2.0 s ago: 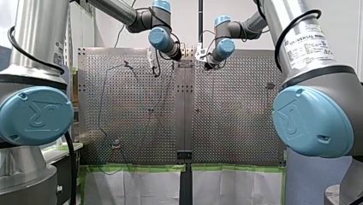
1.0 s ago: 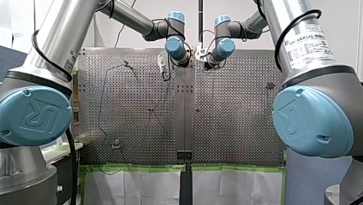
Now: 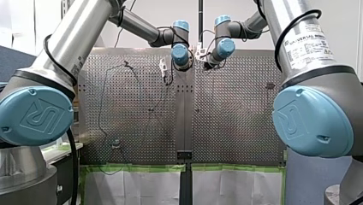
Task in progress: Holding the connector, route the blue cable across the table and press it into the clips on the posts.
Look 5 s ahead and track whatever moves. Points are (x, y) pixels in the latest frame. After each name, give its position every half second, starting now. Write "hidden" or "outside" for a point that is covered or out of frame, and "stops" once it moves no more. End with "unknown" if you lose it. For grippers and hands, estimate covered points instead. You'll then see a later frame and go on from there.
robot's left gripper: (185, 67) (184, 67) (185, 73) (184, 82) (184, 90) (183, 102) (186, 116) (187, 111) (188, 112) (188, 114) (186, 108)
robot's right gripper: (206, 66) (206, 67) (205, 70) (207, 82) (209, 93) (210, 100) (214, 111) (218, 109) (223, 113) (225, 112) (229, 109)

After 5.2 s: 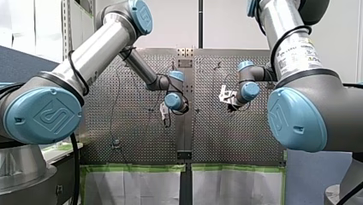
robot's left gripper: (186, 107) (189, 109) (196, 108) (208, 104) (213, 109) (212, 108) (212, 106) (212, 108) (212, 108) (210, 106) (210, 91)
robot's right gripper: (230, 108) (229, 108) (229, 108) (230, 109) (230, 100) (230, 99) (229, 99) (229, 99) (229, 99) (229, 96) (229, 77)

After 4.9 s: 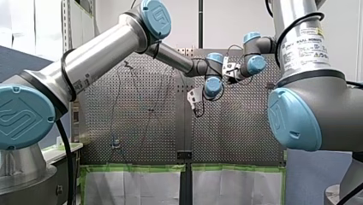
robot's left gripper: (210, 94) (210, 76) (212, 72) (211, 70) (208, 70) (211, 72) (212, 75) (217, 65) (210, 54) (198, 44) (192, 34)
robot's right gripper: (229, 80) (231, 65) (232, 62) (233, 62) stops

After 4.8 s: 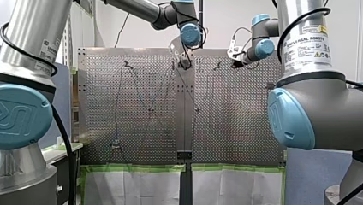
robot's left gripper: (195, 38) (190, 38) (201, 64) (200, 95) (194, 118) stops

